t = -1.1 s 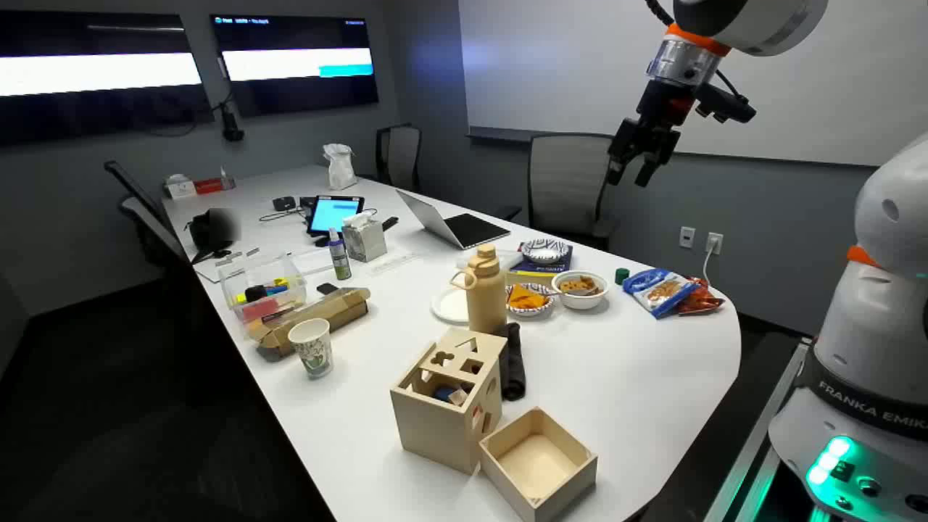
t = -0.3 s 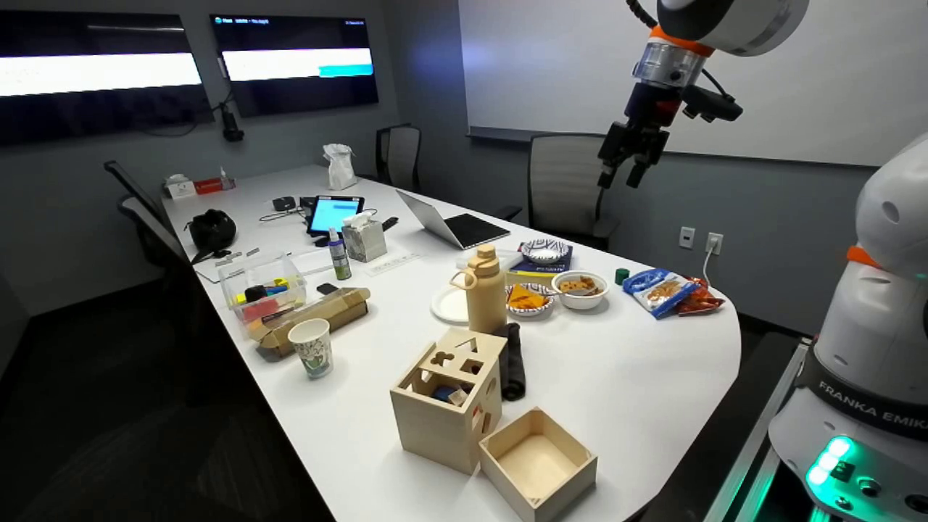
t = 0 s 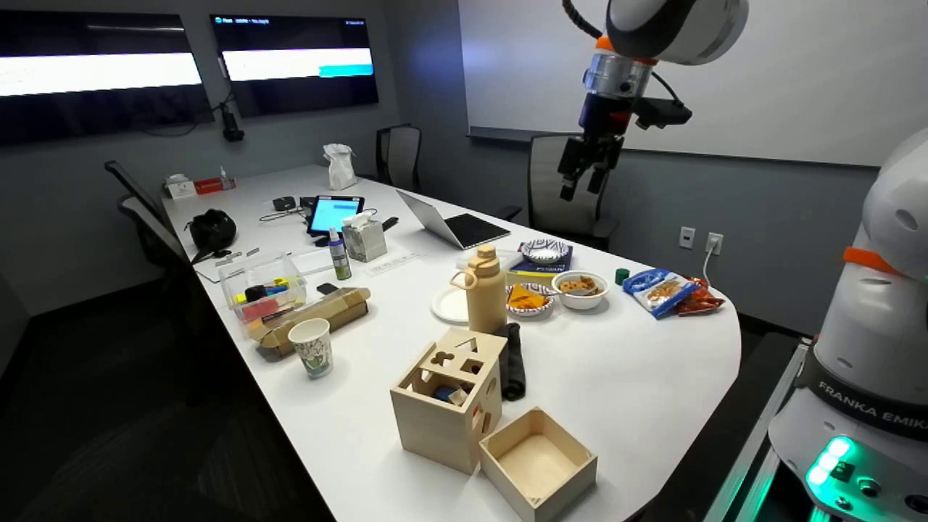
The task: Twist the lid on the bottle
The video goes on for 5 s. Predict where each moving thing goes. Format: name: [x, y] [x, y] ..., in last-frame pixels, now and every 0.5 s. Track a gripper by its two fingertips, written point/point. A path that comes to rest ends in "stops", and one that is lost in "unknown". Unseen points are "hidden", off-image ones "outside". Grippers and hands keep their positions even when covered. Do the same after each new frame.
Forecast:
gripper: [591, 193]/[567, 201] [544, 218]/[520, 228] [518, 225]/[494, 236] [508, 237]/[483, 248] [501, 241]/[476, 252] [495, 245]/[475, 254] [493, 248]/[481, 253] [491, 248]/[481, 255] stops

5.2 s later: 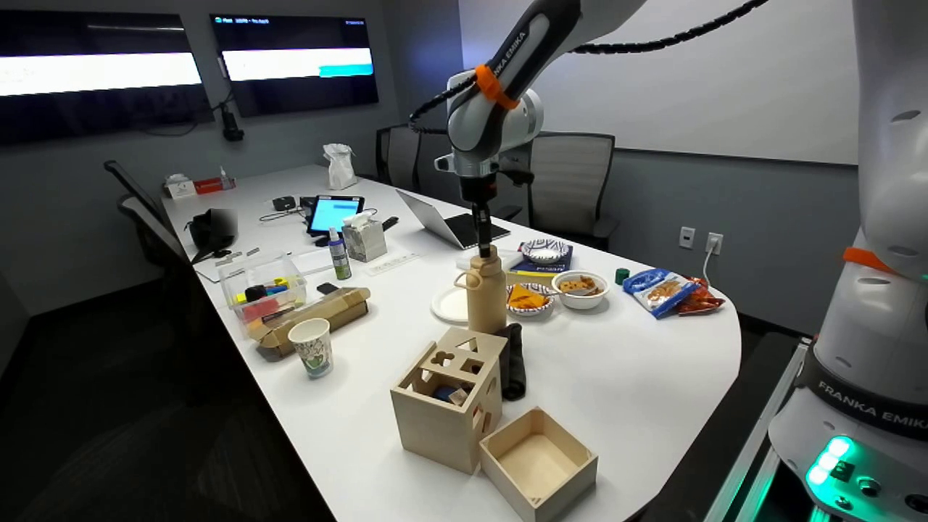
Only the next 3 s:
gripper: [484, 248]/[486, 256] [481, 249]/[487, 256] [480, 249]/[490, 256] [478, 250]/[491, 256] [478, 251]/[492, 256] [476, 248]/[496, 253] [471, 212]/[504, 220]

